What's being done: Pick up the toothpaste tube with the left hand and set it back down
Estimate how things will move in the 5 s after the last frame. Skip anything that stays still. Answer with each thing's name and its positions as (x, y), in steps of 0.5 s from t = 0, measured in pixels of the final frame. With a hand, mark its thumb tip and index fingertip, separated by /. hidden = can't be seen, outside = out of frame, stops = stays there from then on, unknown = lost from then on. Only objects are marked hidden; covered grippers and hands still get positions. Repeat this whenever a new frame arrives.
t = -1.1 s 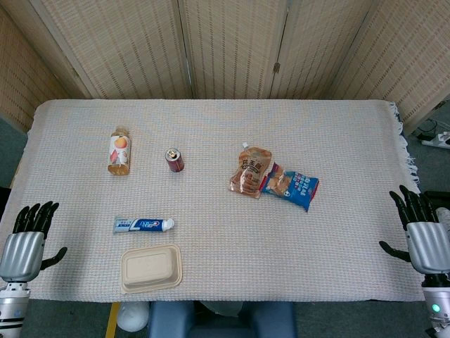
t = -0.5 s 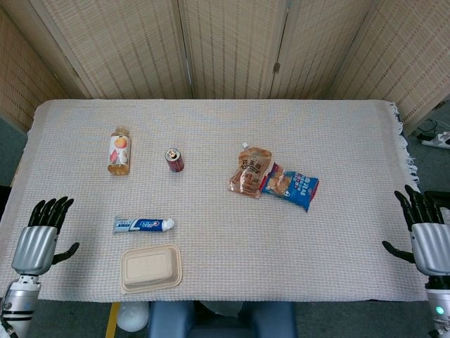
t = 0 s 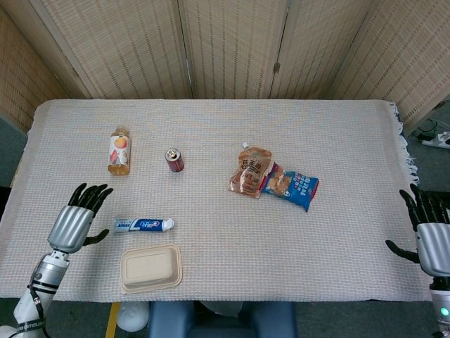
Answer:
blue and white toothpaste tube: (143, 225) (143, 225) (143, 225) (144, 223) (144, 221) (143, 219) (150, 217) (173, 215) (202, 218) (205, 220) (201, 218)
left robot hand: (108, 230)/(112, 189) (133, 234)/(146, 195) (136, 234)/(149, 197) (138, 231)/(149, 200) (141, 228)/(148, 208) (141, 225)/(145, 211) (146, 224)/(148, 213) (169, 222)/(172, 209) (196, 225)/(200, 213) (201, 227)/(205, 214) (196, 224)/(199, 212)
right robot hand: (387, 242)/(400, 190) (388, 242)/(402, 191) (388, 242)/(402, 191) (388, 242)/(403, 191) (388, 242)/(402, 191) (388, 242)/(402, 191) (382, 244)/(392, 192) (329, 237)/(319, 187) (264, 248)/(243, 221) (248, 245)/(229, 220) (250, 240)/(231, 215)

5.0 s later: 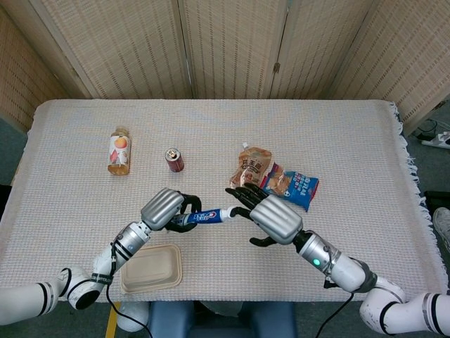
blue and white toothpaste tube: (201, 218) (198, 218) (205, 224) (209, 223) (208, 221) (207, 219) (207, 217) (205, 218) (188, 214) (172, 208) (167, 208)
left robot hand: (196, 224)/(199, 212) (195, 225)/(197, 212) (202, 230)/(205, 218) (207, 229)/(210, 216) (207, 228)/(209, 214) (206, 226)/(208, 212) (206, 224)/(207, 210) (204, 225)/(205, 212) (186, 220)/(188, 208) (167, 215)/(171, 188) (127, 213)/(127, 175)
right robot hand: (250, 240)/(231, 215) (252, 239)/(234, 213) (236, 248)/(218, 196) (218, 254)/(203, 194) (214, 247)/(200, 188) (209, 241)/(197, 182) (212, 237)/(199, 177) (230, 232)/(217, 170) (263, 220)/(258, 157) (293, 217)/(297, 155) (334, 228)/(340, 171)

